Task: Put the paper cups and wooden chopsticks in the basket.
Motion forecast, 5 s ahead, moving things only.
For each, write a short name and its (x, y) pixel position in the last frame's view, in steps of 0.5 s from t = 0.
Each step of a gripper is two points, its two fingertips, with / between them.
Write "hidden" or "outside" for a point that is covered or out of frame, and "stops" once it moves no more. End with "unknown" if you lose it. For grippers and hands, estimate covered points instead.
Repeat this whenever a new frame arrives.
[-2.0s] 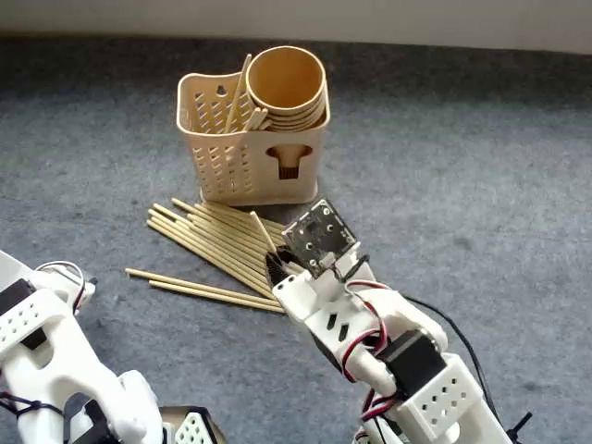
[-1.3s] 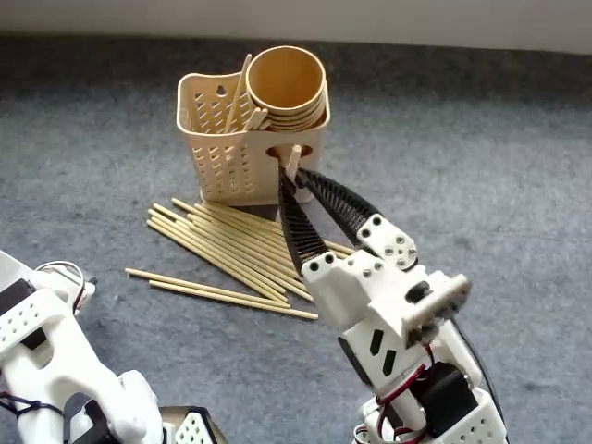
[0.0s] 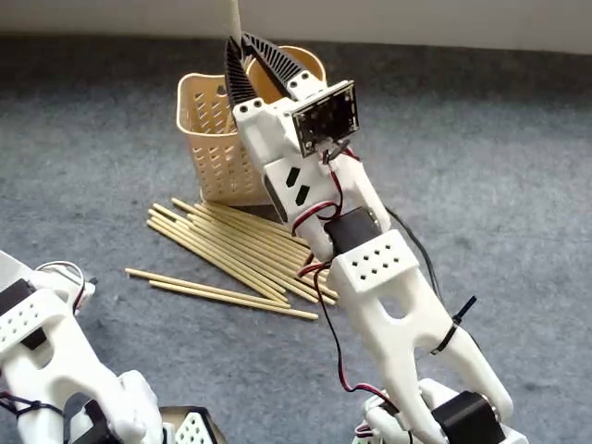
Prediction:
wooden chopstick: (239, 60) (231, 148) (216, 151) stops
wooden chopstick: (234, 300) (234, 300) (234, 300) (234, 300) (234, 300) (234, 300) (248, 313) (271, 331) (274, 308) (279, 266) (279, 248)
left gripper: (89, 285)/(95, 280) (89, 285)/(95, 280) (71, 287)/(78, 282) (67, 288)/(74, 284) (56, 295)/(63, 290) (56, 295)/(63, 290) (56, 295)/(63, 290) (56, 295)/(63, 290) (67, 290)/(74, 285) (93, 276)/(100, 270) (123, 275)/(134, 258)
right gripper: (230, 38)/(243, 34) (241, 83)/(267, 66) (228, 189)/(255, 176) (226, 274)/(248, 258) (226, 309)/(242, 290) (232, 305)/(243, 284) (242, 317)/(250, 302) (258, 332)/(263, 324) (265, 312)/(271, 304) (274, 272)/(281, 265) (276, 255)/(283, 248)

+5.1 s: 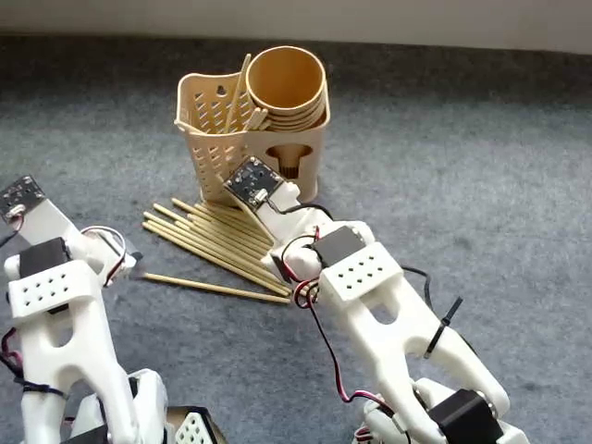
wooden chopstick: (278, 245) (282, 239) (287, 235) (292, 232) (297, 229) (300, 229) (299, 228) (288, 206) (246, 150) (211, 106) (218, 102)
wooden chopstick: (206, 286) (206, 286) (202, 289) (192, 296) (183, 303) (162, 305) (156, 306) (157, 314) (157, 323) (154, 321) (151, 319)
left gripper: (130, 276)/(141, 256) (141, 280)/(171, 254) (149, 281)/(186, 256) (150, 277)/(176, 261) (152, 273)/(167, 266) (136, 270)/(144, 269) (128, 273)/(137, 271) (130, 280)/(138, 278) (131, 288)/(139, 285) (127, 287)/(134, 285) (125, 287)/(132, 284)
right gripper: (276, 253)/(283, 246) (280, 246)/(288, 240) (284, 241)/(293, 235) (288, 237)/(297, 232) (291, 233)/(301, 229) (293, 232)/(303, 228) (293, 232)/(303, 227) (281, 211)/(293, 207) (237, 152)/(253, 147) (201, 95)/(217, 90) (208, 85)/(222, 81)

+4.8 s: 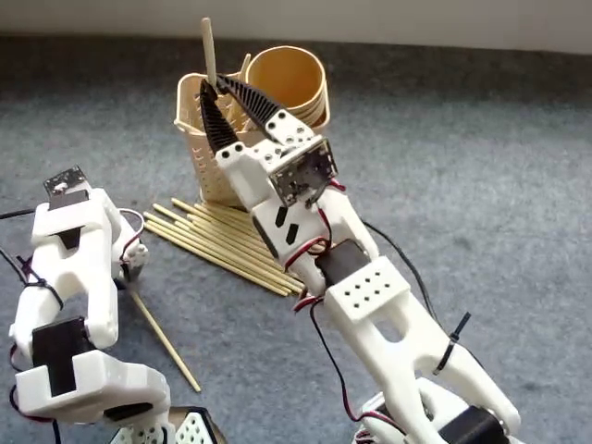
wooden chopstick: (214, 92) (224, 116) (235, 139) (237, 143) stops
wooden chopstick: (151, 319) (151, 319) (151, 319) (139, 285) (118, 234) (91, 158) (99, 66) (169, 33) (198, 71) (199, 99) (209, 140)
left gripper: (125, 287)/(132, 284) (125, 287)/(132, 284) (125, 287)/(132, 284) (109, 252)/(117, 249) (80, 197)/(87, 193) (45, 118)/(53, 114) (46, 24)/(53, 20) (136, 3)/(143, 2) (180, 20)/(187, 18) (181, 45)/(196, 45) (174, 65)/(217, 71)
right gripper: (204, 80)/(218, 76) (216, 92)/(228, 89) (228, 103)/(238, 102) (257, 178)/(266, 176) (269, 235)/(277, 233) (260, 250)/(267, 247) stops

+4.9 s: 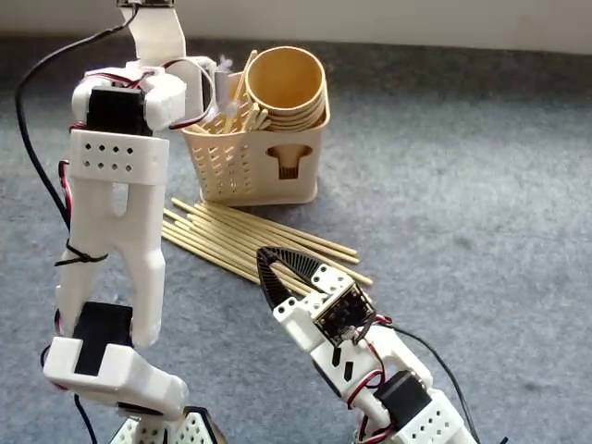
wooden chopstick: (219, 256) (219, 256) (219, 256) (219, 256) (219, 256) (212, 262) (195, 277) (179, 291) (167, 294) (162, 281) (154, 258)
wooden chopstick: (216, 259) (216, 259) (216, 259) (216, 259) (216, 259) (209, 266) (192, 283) (176, 300) (165, 307) (164, 301) (164, 299)
left gripper: (178, 60)/(220, 67) (160, 85)/(205, 90) (110, 135)/(146, 138) (107, 201)/(139, 199) (140, 238)/(170, 229) (153, 248)/(179, 238) (148, 247)/(168, 240) (144, 246)/(158, 242) (139, 241)/(149, 238) (135, 229)/(144, 226) (128, 207)/(135, 204)

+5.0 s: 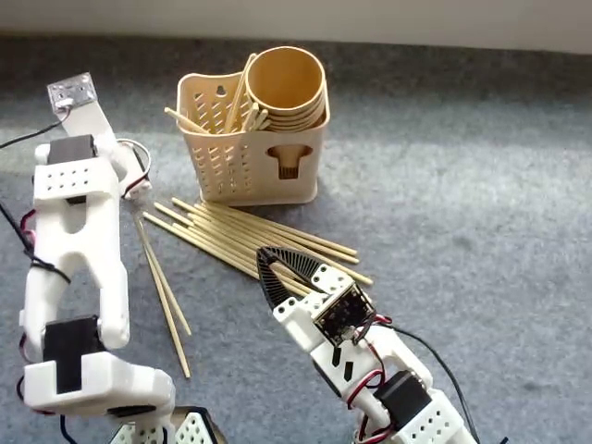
wooden chopstick: (154, 258) (144, 206) (134, 121) (158, 72) (187, 81) (205, 105) (222, 128) (217, 130) (212, 131) (207, 133) (207, 133)
left gripper: (128, 207)/(135, 204) (111, 149)/(119, 146) (85, 56)/(95, 52) (102, 4)/(114, 2) (133, 12)/(151, 11) (152, 31)/(177, 28) (171, 51)/(204, 46) (142, 98)/(173, 95) (114, 145)/(142, 143) (85, 191)/(111, 191) (106, 227)/(134, 225)

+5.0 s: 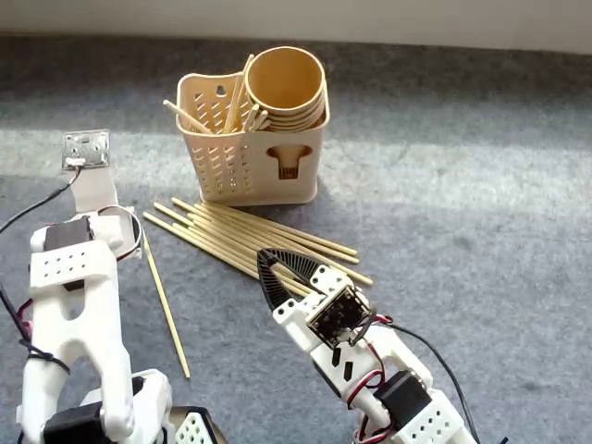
wooden chopstick: (164, 299) (164, 299) (158, 296) (153, 294) (148, 291) (144, 256) (139, 221) (135, 186) (146, 136) (157, 86) (166, 46)
left gripper: (106, 227)/(134, 225) (125, 252)/(152, 248) (129, 244)/(149, 240) (132, 236)/(147, 233) (136, 228)/(144, 226) (127, 191)/(135, 189) (118, 155)/(126, 153) (109, 118)/(117, 117) (114, 76)/(122, 75) (118, 34)/(127, 33) (122, 0)/(130, 0)

